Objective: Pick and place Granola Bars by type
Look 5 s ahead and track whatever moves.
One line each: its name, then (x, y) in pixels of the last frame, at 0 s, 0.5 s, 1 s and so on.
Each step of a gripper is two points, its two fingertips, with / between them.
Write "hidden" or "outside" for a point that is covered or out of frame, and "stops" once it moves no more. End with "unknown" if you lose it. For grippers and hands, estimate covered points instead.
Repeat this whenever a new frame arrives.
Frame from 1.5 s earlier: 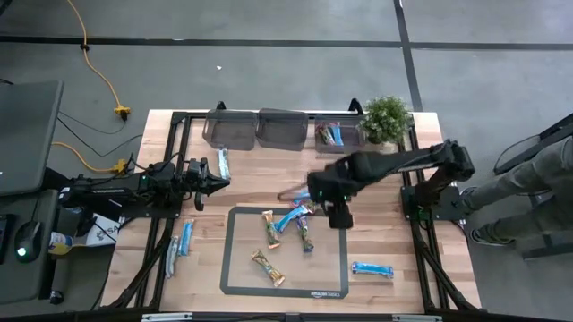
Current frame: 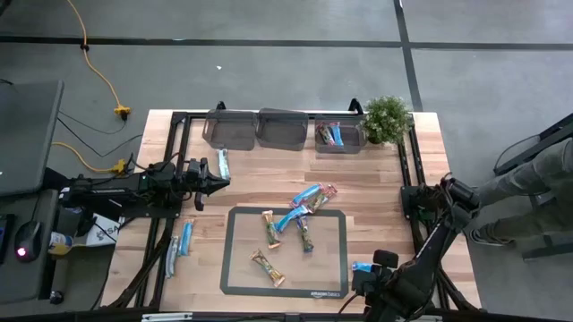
blue granola bar: (372, 269) (372, 269) (372, 269) (372, 269) (372, 269) (372, 269) (372, 269) (372, 271) (372, 273) (360, 275) (327, 269)
robot's right gripper: (370, 291)/(372, 278) (371, 287)/(375, 275) (387, 272)/(390, 264) (380, 271)/(380, 262) (368, 276)/(367, 262) (366, 279)/(366, 265) (365, 276)/(365, 264) (367, 276)/(367, 267) (367, 277)/(367, 270) (356, 278)/(356, 274) (326, 280)/(326, 276)

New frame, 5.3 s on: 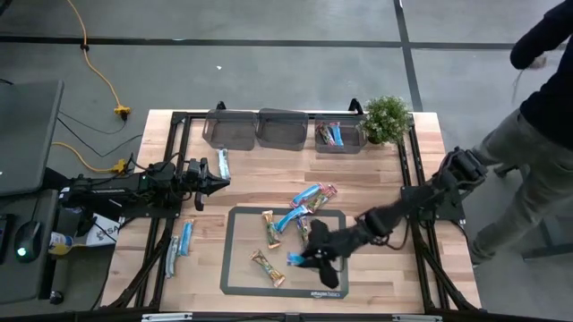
blue granola bar: (301, 260) (270, 206) (265, 166) (267, 118) (256, 89) (268, 92) (276, 107) (282, 123) (290, 125) (294, 134) (289, 140)
robot's right gripper: (297, 266)/(297, 261) (265, 214)/(264, 207) (264, 169)/(264, 162) (265, 120)/(267, 114) (254, 83)/(256, 78) (263, 96)/(265, 93) (280, 110)/(282, 107) (277, 128)/(278, 125) (284, 128)/(286, 125) (290, 135)/(292, 132) (285, 139)/(287, 132)

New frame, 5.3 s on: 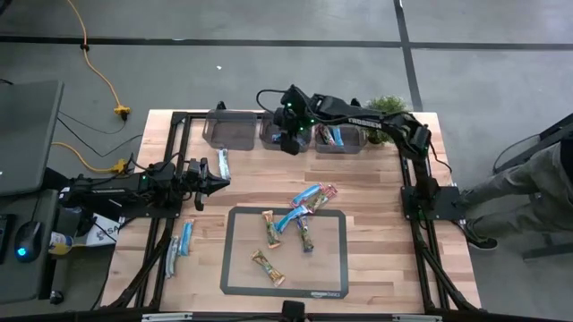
pink granola bar: (321, 199) (321, 199) hidden hidden hidden hidden hidden hidden hidden (316, 202) (300, 201)
robot's right gripper: (277, 138)/(279, 129) (278, 160)/(274, 153) (315, 201)/(309, 191) (327, 211)/(320, 202) (323, 208)/(317, 199) (324, 208)/(318, 199) (326, 210)/(322, 201) (324, 209)/(322, 202) (324, 208)/(322, 203) (316, 209)/(315, 204) (296, 213)/(295, 208)

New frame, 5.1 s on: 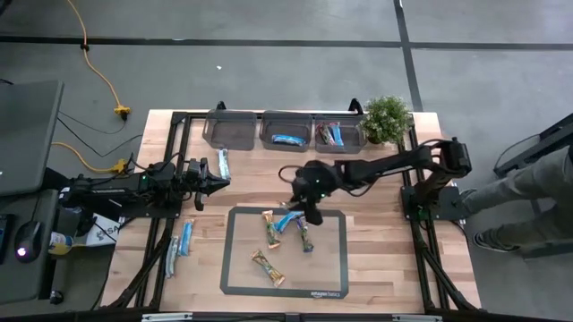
pink granola bar: (297, 200) (278, 180) (306, 152) (311, 112) (325, 85) (340, 61) (334, 101) (337, 124) (340, 139) stops
robot's right gripper: (289, 211)/(288, 205) (276, 184)/(275, 177) (305, 155)/(304, 147) (306, 116)/(310, 108) (333, 60)/(339, 54) (336, 61)/(341, 57) (323, 102)/(327, 98) (328, 122)/(332, 118) (334, 137)/(338, 135) (330, 136)/(335, 133) (326, 132)/(333, 126)

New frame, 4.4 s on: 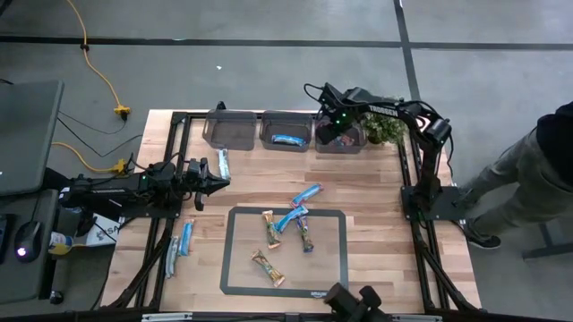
robot's right gripper: (332, 136)/(336, 133) (328, 136)/(334, 130) (312, 123)/(316, 116) (303, 132)/(305, 122) (306, 142)/(306, 130) (315, 165)/(311, 154) (319, 187)/(312, 178) (310, 191)/(306, 182) (310, 198)/(306, 189) (308, 201)/(305, 191) (307, 202)/(305, 195)

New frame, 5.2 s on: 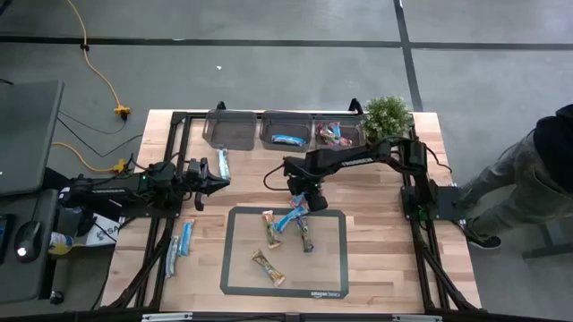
blue bar with pink ends: (305, 194) (304, 194) (302, 195) (301, 195) (299, 196) (299, 194) (299, 192) (295, 193) (290, 194) (285, 196) (261, 189)
robot's right gripper: (307, 203)/(304, 197) (306, 202)/(304, 196) (296, 200)/(295, 196) (296, 199)/(295, 194) (300, 200)/(298, 192) (305, 201)/(303, 191) (303, 200)/(302, 194) (302, 199)/(301, 196) (296, 198)/(296, 195) (286, 200)/(286, 198) (263, 195)/(262, 193)

